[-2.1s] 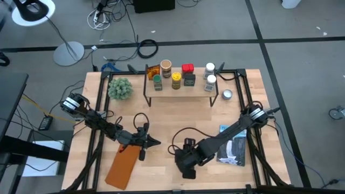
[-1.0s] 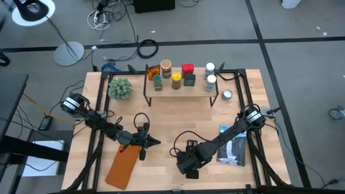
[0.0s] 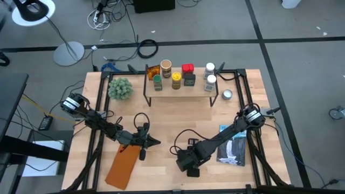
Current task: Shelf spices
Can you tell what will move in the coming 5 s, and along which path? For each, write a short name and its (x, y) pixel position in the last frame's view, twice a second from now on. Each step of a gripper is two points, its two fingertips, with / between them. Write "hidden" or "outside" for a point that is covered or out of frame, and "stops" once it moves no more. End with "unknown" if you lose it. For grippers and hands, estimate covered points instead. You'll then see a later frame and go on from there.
robot's right gripper: (189, 163)/(189, 155) (191, 147)/(191, 140) (184, 115)/(184, 108) (185, 95)/(186, 88) (186, 90)/(188, 84) (187, 93)/(189, 87) (187, 105)/(189, 98) (198, 117)/(200, 111) (190, 94)/(192, 88) stops

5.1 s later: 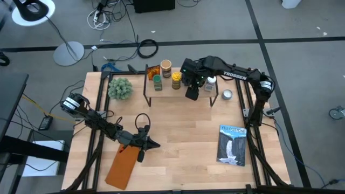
robot's left gripper: (160, 146)/(160, 146) (160, 146)/(160, 146) (160, 145)/(160, 145) (164, 134)/(164, 134) (147, 117)/(147, 117) (141, 116)/(141, 116) (135, 114)/(135, 114) stops
robot's right gripper: (190, 93)/(193, 87) (190, 89)/(192, 83) (193, 99)/(195, 92) (184, 137)/(184, 129) (186, 135)/(187, 127) (186, 131)/(188, 124) (186, 132)/(188, 125) (186, 131)/(187, 124) (196, 131)/(196, 125) (207, 126)/(206, 120) (214, 119)/(213, 112)

